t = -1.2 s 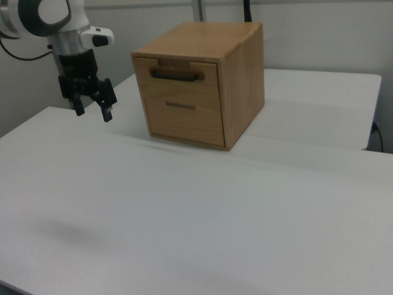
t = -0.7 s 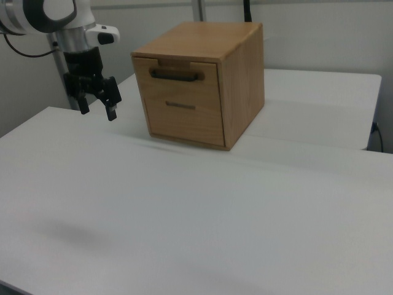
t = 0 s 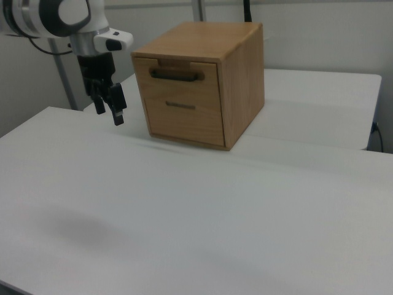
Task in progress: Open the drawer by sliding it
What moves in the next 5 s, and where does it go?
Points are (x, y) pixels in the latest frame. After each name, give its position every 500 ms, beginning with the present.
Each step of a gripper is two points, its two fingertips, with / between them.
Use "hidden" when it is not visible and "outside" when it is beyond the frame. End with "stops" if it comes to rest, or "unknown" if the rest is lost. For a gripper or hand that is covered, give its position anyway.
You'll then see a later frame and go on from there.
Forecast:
wooden drawer with black handle: (192, 73) (192, 73) (192, 73) (192, 73) (192, 73) (192, 73) (192, 73) (192, 73) (188, 76) (181, 82) (174, 89)
robot gripper: (101, 112)/(119, 124) (121, 107)/(131, 114) (143, 85)/(144, 103) (163, 66)/(157, 94) (171, 67)/(168, 90) (173, 69)/(170, 85) (175, 71)/(173, 81) (175, 73)/(174, 80) (170, 77)/(169, 84) (161, 84)/(160, 91) (152, 92)/(150, 98)

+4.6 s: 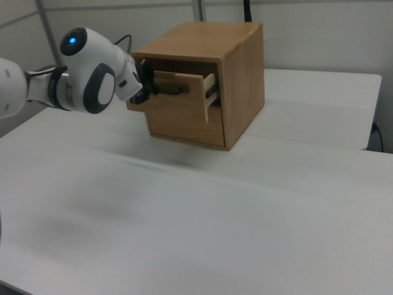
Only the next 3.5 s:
wooden drawer with black handle: (179, 84) (172, 91) (169, 93) stops
robot gripper: (158, 86)/(157, 93) (149, 94)/(147, 101) (144, 87)/(138, 103) (141, 73)/(129, 103) (116, 81)/(111, 105) (94, 90)/(98, 107) (86, 100)/(101, 111) (78, 110)/(104, 115)

